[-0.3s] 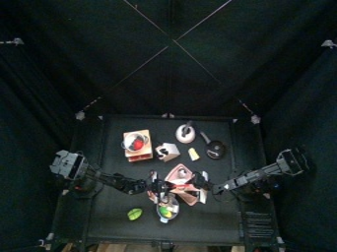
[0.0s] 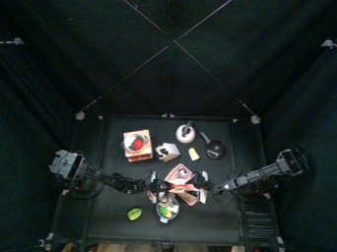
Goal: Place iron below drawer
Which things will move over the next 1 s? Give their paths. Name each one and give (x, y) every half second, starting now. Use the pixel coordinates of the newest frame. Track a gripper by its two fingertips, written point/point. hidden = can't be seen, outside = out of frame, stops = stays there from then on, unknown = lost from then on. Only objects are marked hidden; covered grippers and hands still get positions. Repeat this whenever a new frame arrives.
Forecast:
white and red toy iron: (176, 185) (161, 179) (147, 180)
left gripper: (175, 187)/(175, 184) (160, 179)/(160, 177) (144, 179)/(144, 177)

